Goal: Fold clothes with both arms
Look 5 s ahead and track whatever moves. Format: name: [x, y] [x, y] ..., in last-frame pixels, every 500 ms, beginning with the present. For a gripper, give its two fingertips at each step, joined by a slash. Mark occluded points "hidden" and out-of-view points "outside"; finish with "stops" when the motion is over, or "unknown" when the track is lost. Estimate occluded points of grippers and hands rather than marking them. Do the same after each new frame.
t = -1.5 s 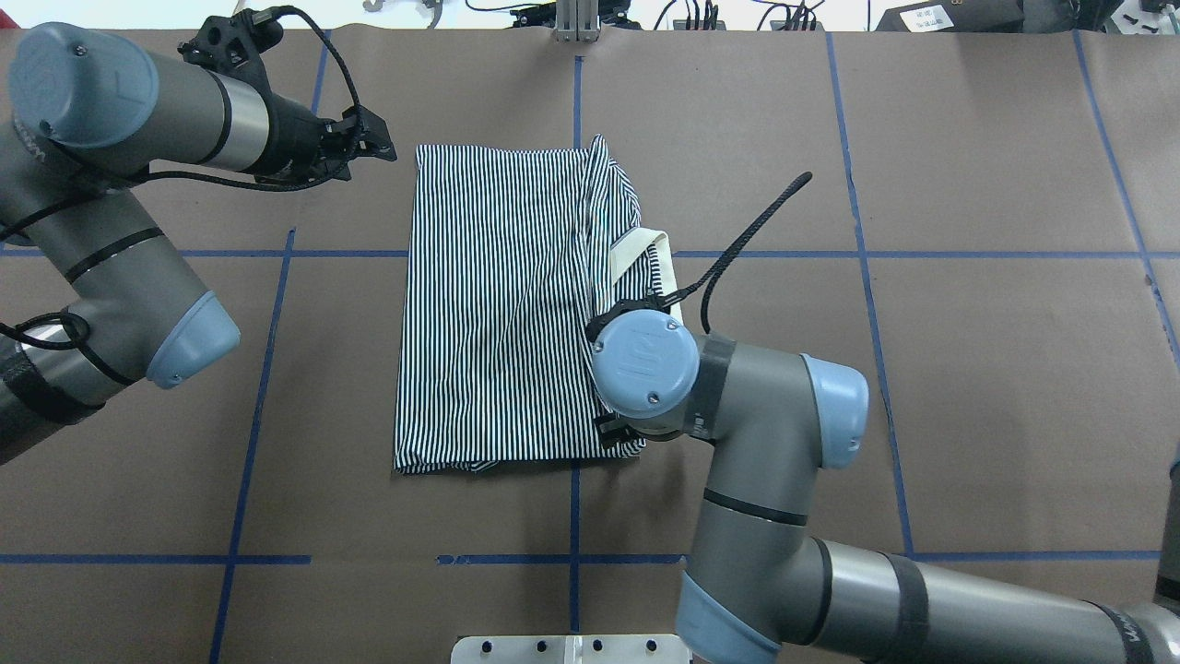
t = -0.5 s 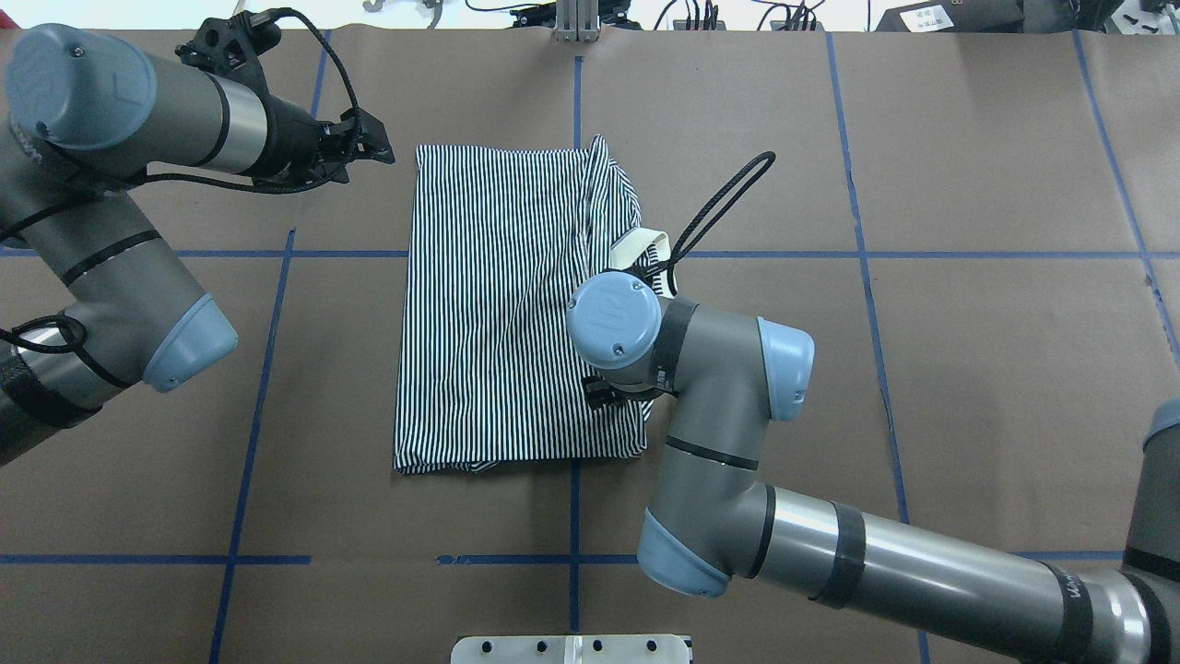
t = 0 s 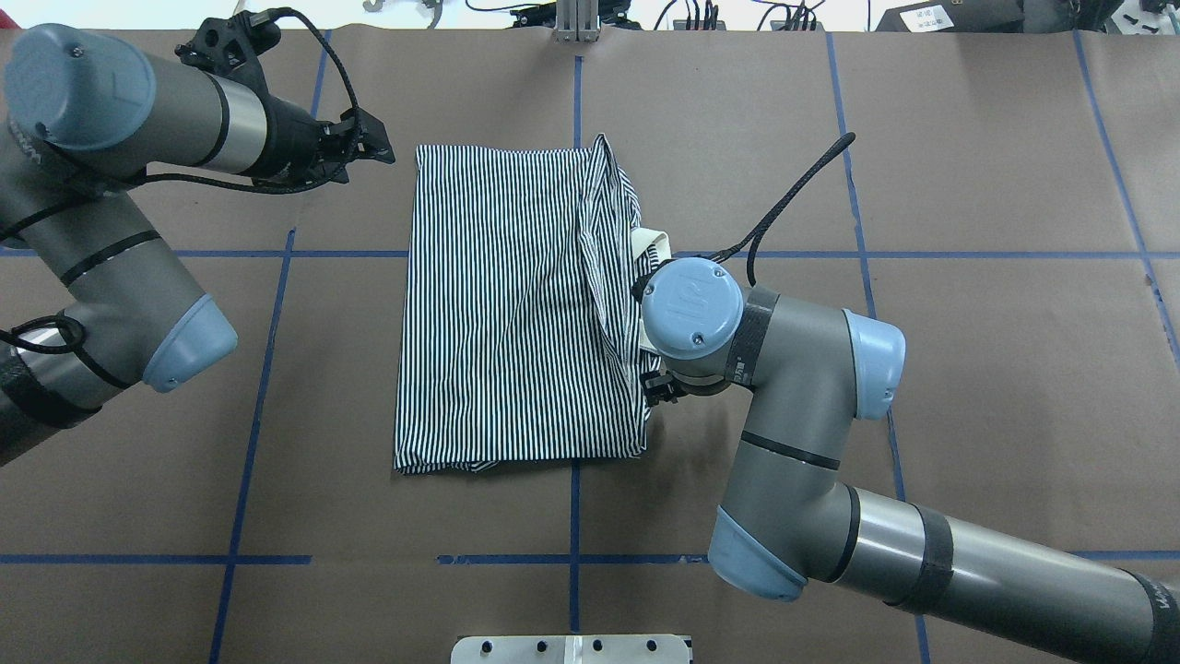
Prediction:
robot's left gripper: [349, 173]/[392, 155] [349, 171]/[392, 152] [349, 170]/[391, 152] [349, 171]/[392, 152] [349, 171]/[392, 152] [349, 172]/[392, 152] [348, 193]/[390, 170] [369, 353]/[410, 328] [388, 455]/[431, 432] [403, 478]/[434, 462] [421, 473]/[422, 473]
robot's right gripper: [673, 395]/[738, 371] [618, 394]/[687, 395] [603, 413]/[652, 439] [599, 403]/[642, 434] [600, 401]/[638, 431] [619, 425]/[622, 427] [623, 429]/[626, 430] [630, 434]/[632, 436] stops

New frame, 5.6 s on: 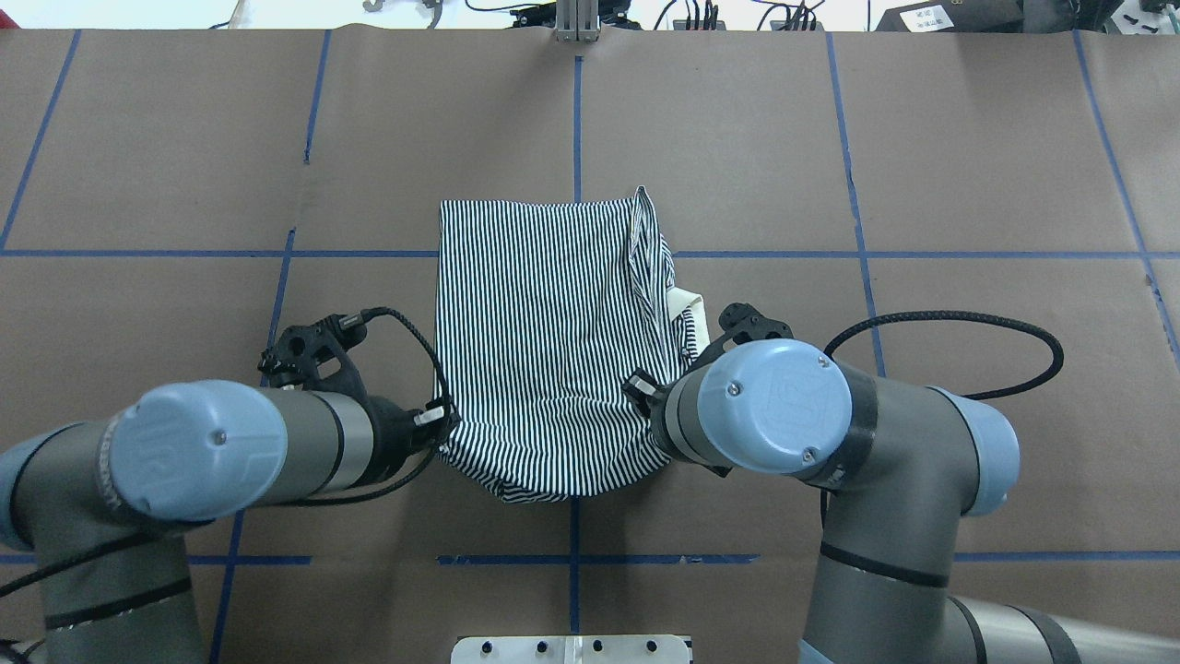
striped shirt with white collar: [557, 347] [562, 290] [562, 278] [562, 273] [562, 273] [561, 270] [558, 265] stops
robot's left gripper: [439, 431]/[440, 430] [436, 270]/[437, 269] [443, 211]/[444, 211] [404, 114]/[431, 109] [423, 158]/[456, 150] [509, 263]/[509, 263] [513, 239]/[513, 239] [479, 139]/[479, 139] [473, 128]/[474, 128] [460, 225]/[461, 225] [462, 300]/[462, 300]
robot's right gripper: [658, 423]/[660, 425] [633, 280]/[635, 282] [623, 207]/[626, 210] [625, 125]/[660, 153] [643, 107]/[696, 147] [660, 122]/[715, 163] [667, 138]/[722, 179] [665, 179]/[720, 219] [624, 202]/[678, 243] stops

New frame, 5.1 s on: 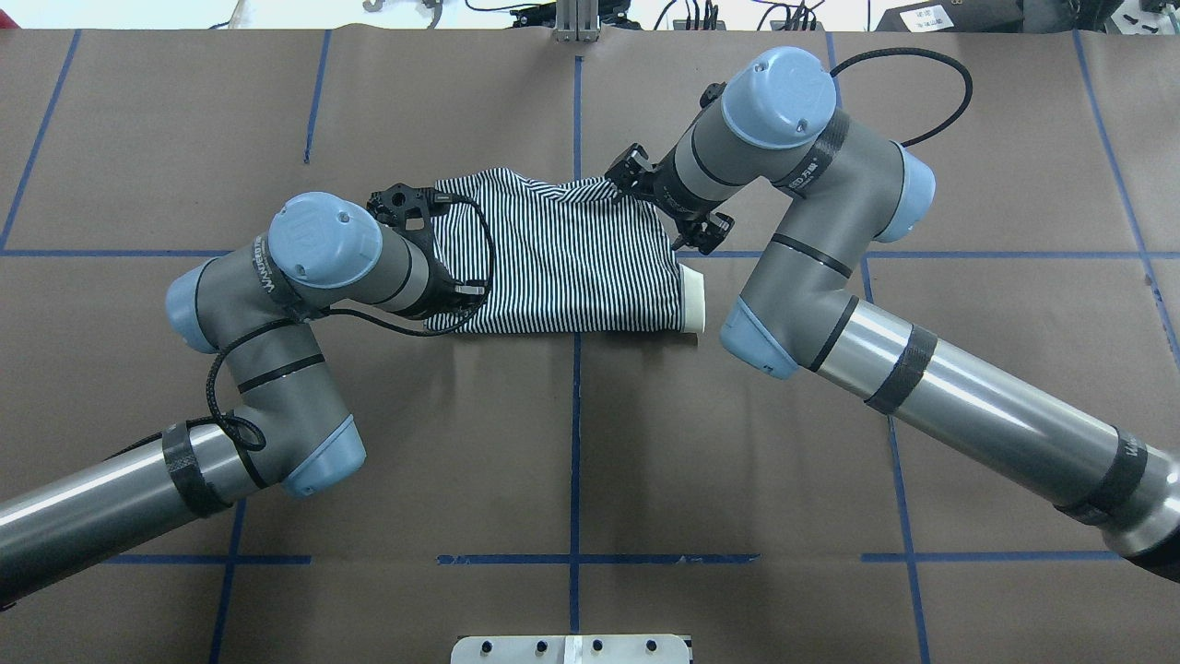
robot's left gripper: [463, 308]/[464, 308] [451, 310]/[452, 310] [412, 313]/[412, 313] [370, 258]/[371, 258] [199, 169]/[200, 170] outside outside outside outside outside outside
robot's right gripper: [619, 201]/[673, 243] [619, 200]/[673, 242] [621, 197]/[675, 239] [649, 181]/[702, 224] [822, 152]/[879, 189] [1029, 187]/[1094, 200] outside outside stops

